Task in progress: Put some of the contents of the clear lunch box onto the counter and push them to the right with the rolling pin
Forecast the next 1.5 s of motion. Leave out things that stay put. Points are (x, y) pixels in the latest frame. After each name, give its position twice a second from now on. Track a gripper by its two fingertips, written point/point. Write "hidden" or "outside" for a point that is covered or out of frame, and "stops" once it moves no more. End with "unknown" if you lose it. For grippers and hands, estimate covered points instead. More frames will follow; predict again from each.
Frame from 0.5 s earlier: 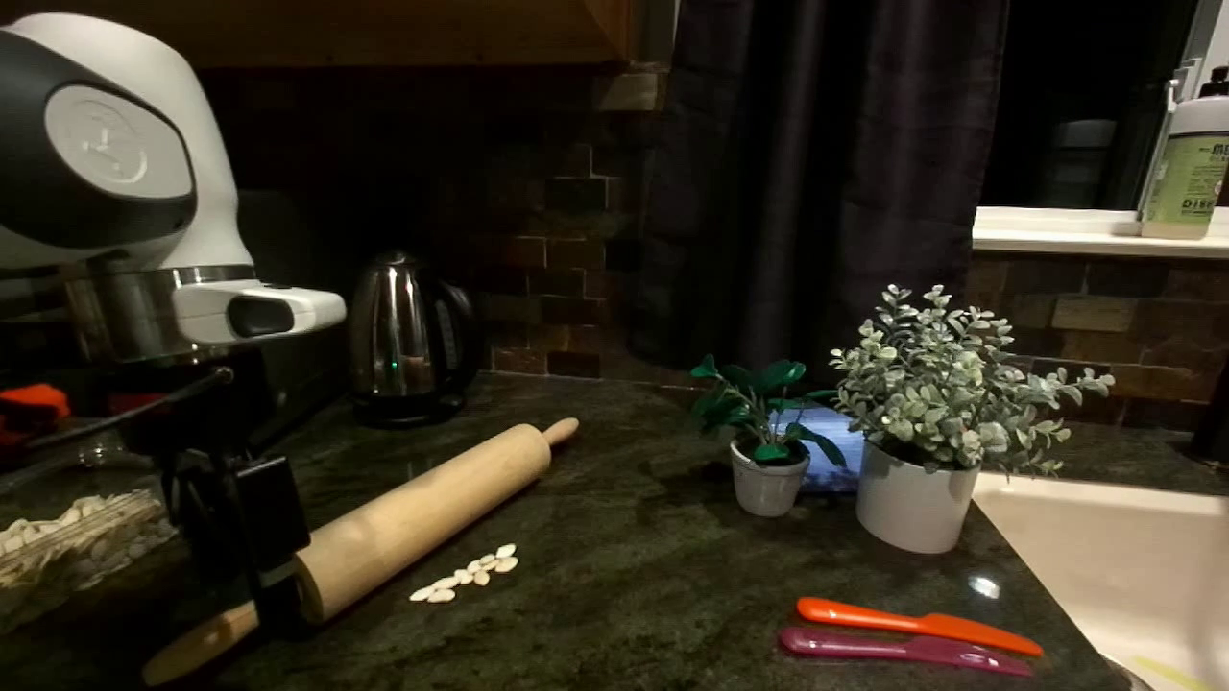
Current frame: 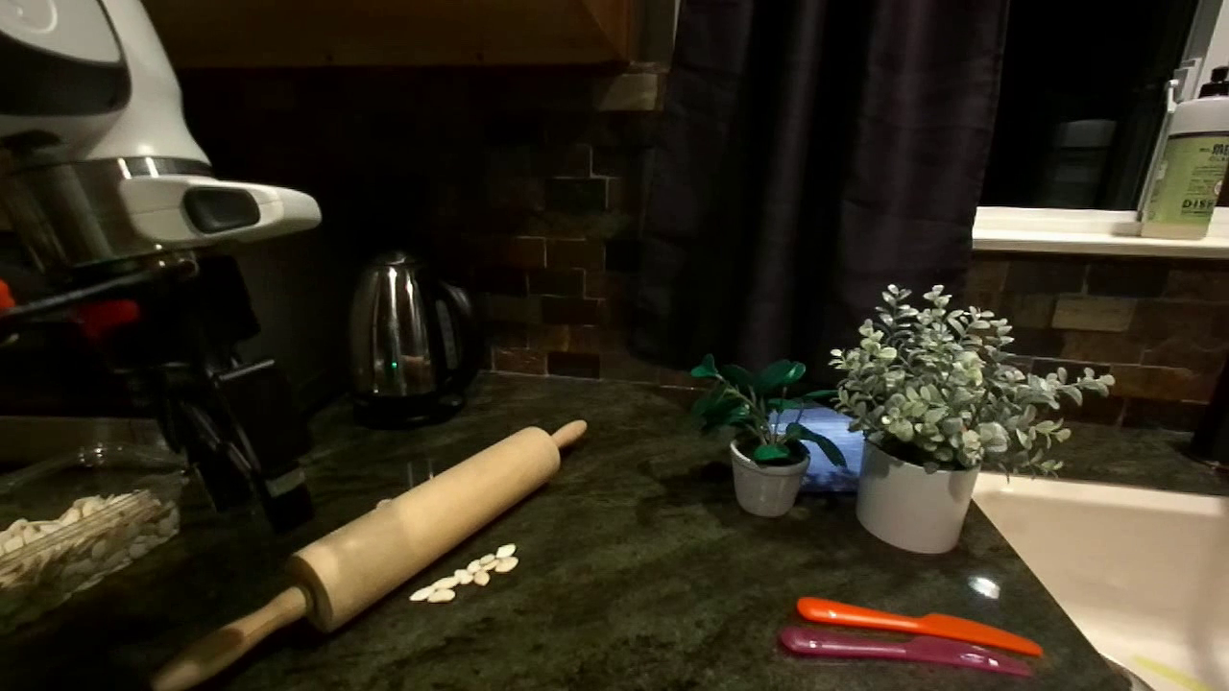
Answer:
gripper: (301, 524)/(241, 508) (313, 454)/(255, 440) (326, 424)/(270, 412) (328, 415)/(274, 403)

